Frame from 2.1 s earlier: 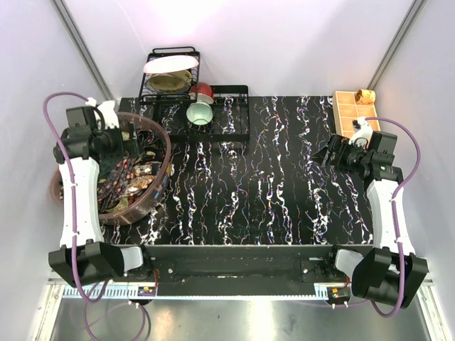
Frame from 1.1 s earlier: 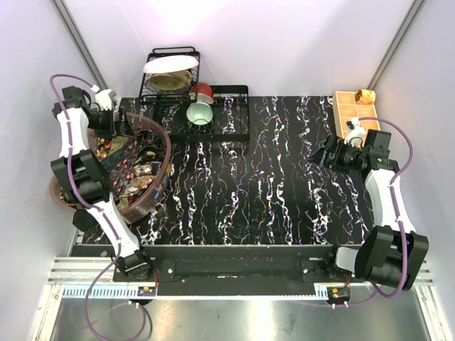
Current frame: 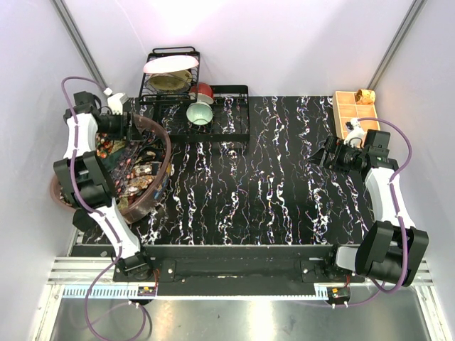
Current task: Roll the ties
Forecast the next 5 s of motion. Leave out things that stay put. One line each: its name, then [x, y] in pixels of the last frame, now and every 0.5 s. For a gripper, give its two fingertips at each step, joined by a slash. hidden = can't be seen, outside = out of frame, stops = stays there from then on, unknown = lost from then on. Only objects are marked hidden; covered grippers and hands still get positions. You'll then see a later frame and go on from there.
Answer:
dark floral tie with red flowers: [122, 173] [122, 171] [128, 160] [140, 141] [193, 159] [258, 187] [262, 177] [246, 175] [246, 175] [247, 175] [252, 180]
robot's left gripper: [131, 138]/[143, 139] [133, 140]/[142, 141] [133, 133]/[133, 133] [138, 111]/[138, 111] [208, 78]/[208, 78] [265, 153]/[265, 153] [258, 136]/[258, 136] [224, 162]/[224, 162] [222, 160]/[222, 160] [221, 161]/[221, 161] [205, 150]/[217, 164]
robot's right gripper: [308, 161]/[323, 165] [308, 161]/[324, 165] [309, 161]/[324, 165] [308, 159]/[324, 164] [311, 144]/[327, 143] [311, 166]/[332, 155] [312, 165]/[331, 163] [292, 188]/[305, 176] [280, 194]/[286, 183] [285, 190]/[285, 190] [290, 202]/[290, 202]

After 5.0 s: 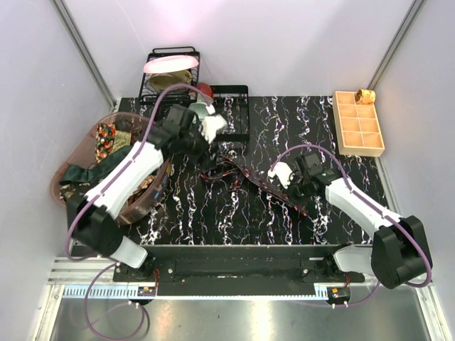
dark floral tie with red flowers: [252, 180] [258, 183] [262, 184] [264, 182] [257, 176] [249, 170] [265, 184] [281, 198] [280, 192] stops
robot's left gripper: [205, 152]/[216, 166] [224, 181]/[226, 197] [228, 184]/[229, 191] [216, 169]/[216, 169] [189, 144]/[189, 144] [181, 138]/[181, 138] [176, 146]/[176, 146] [179, 177]/[179, 177] [182, 165]/[186, 170] [197, 157]/[202, 173] [215, 166]/[217, 181]
robot's right gripper: [290, 202]/[290, 202] [295, 197]/[295, 197] [295, 199]/[295, 199] [298, 202]/[306, 196] [272, 192]/[283, 176] [265, 180]/[267, 177] [309, 186]/[309, 186] [327, 211]/[327, 211] [328, 203]/[332, 197] [340, 198]/[348, 185] [345, 213]/[358, 199]

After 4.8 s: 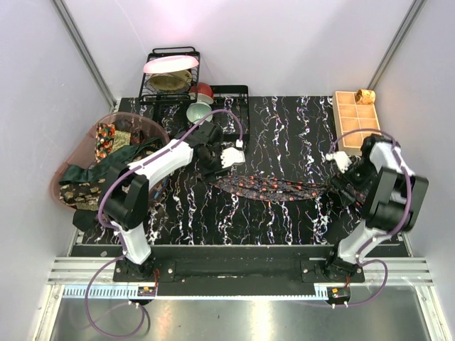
dark floral tie with red flowers: [280, 190] [280, 190] [283, 190] [289, 195] [287, 195] [287, 191] [287, 186] [287, 181] [288, 182] [292, 186] [293, 196]
robot's left gripper: [213, 167]/[215, 181] [216, 168]/[218, 182] [214, 171]/[216, 185] [210, 177]/[212, 190] [211, 179]/[213, 193] [210, 180]/[211, 194] [209, 181]/[211, 195] [211, 180]/[212, 194] [231, 161]/[230, 182] [223, 179]/[222, 182] [205, 173]/[205, 173]
robot's right gripper: [344, 205]/[357, 193] [349, 205]/[362, 192] [359, 202]/[359, 202] [355, 221]/[355, 221] [343, 232]/[343, 232] [346, 212]/[346, 212] [350, 203]/[351, 200] [359, 185]/[359, 185] [354, 206]/[354, 206] [352, 218]/[352, 218] [352, 217]/[352, 217]

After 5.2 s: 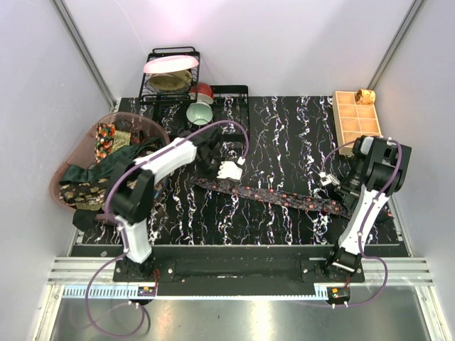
dark floral tie with red flowers: [293, 200] [291, 195] [291, 195] [291, 195] [291, 199] [284, 196] [283, 197] [290, 197] [301, 199] [304, 199] [304, 199]
robot's left gripper: [211, 179]/[211, 179] [212, 175]/[209, 186] [267, 153]/[263, 176] [299, 180]/[297, 201] [295, 201]/[295, 202] [278, 198]/[278, 198] [270, 183]/[274, 197] [220, 144]/[230, 166] [218, 169]/[218, 188] [226, 178]/[224, 194] [225, 178]/[223, 192]
robot's right gripper: [352, 217]/[352, 217] [352, 208]/[353, 207] [352, 208]/[353, 207] [350, 208]/[351, 208] [344, 207]/[345, 205] [347, 179]/[353, 172] [329, 175]/[333, 174] [333, 196]/[337, 195] [355, 193]/[362, 192] [362, 199]/[367, 199] [367, 203]/[368, 203]

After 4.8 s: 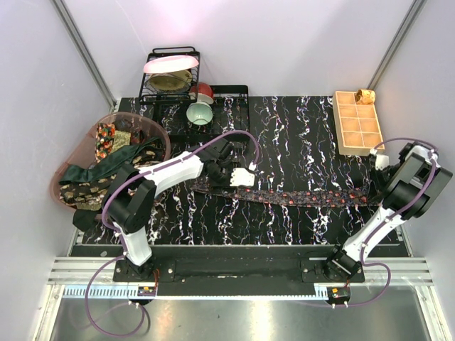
dark floral tie with red flowers: [304, 199] [304, 199] [304, 199] [304, 199] [306, 200] [310, 200] [310, 200] [312, 199] [319, 199] stops
robot's left gripper: [226, 178]/[223, 192] [225, 181]/[222, 195] [221, 188]/[219, 195] [216, 185]/[215, 190] [214, 180]/[213, 188] [216, 177]/[216, 193] [217, 176]/[217, 192] [210, 165]/[214, 181] [207, 169]/[211, 186] [217, 161]/[220, 182] [226, 130]/[232, 155]
robot's right gripper: [367, 201]/[369, 201] [367, 203]/[368, 203] [369, 204]/[370, 204] [374, 206]/[376, 206] [381, 206]/[382, 206] [382, 204]/[388, 203] [375, 194]/[380, 193] [351, 199]/[354, 198] [373, 198]/[377, 197] [355, 153]/[369, 148] [281, 137]/[290, 131]

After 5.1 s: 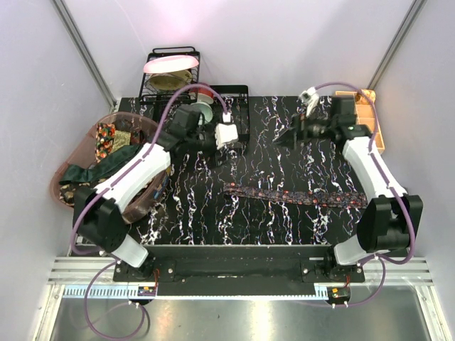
robot's left gripper: [227, 138]/[231, 162] [222, 162]/[224, 184] [227, 173]/[226, 194] [236, 182]/[234, 199] [233, 191]/[232, 200] [233, 189]/[231, 203] [222, 185]/[222, 201] [224, 188]/[224, 199] [227, 183]/[227, 199] [238, 185]/[236, 202] [234, 192]/[233, 198]
robot's right gripper: [274, 143]/[283, 137] [259, 162]/[272, 154] [251, 175]/[256, 180] [250, 179]/[254, 185] [249, 188]/[251, 190] [246, 196]/[246, 196] [244, 192]/[244, 192] stops

